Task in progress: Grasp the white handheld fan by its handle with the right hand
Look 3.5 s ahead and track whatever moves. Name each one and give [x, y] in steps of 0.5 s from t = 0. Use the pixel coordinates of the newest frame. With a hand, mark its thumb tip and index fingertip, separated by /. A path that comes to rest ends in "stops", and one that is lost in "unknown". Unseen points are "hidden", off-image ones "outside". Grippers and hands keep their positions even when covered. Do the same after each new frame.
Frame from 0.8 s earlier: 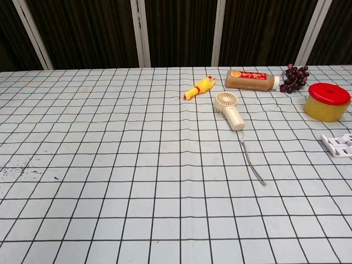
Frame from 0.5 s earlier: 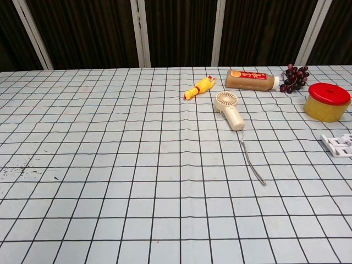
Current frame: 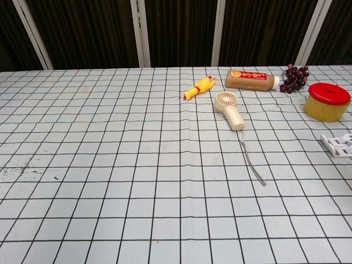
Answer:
silver and black robot hand: outside [257, 123]/[240, 98] [249, 124]/[234, 100] [244, 125]/[230, 103] [243, 127]/[229, 104] [243, 129]/[230, 106] [244, 131]/[230, 108] [244, 120]/[231, 97]

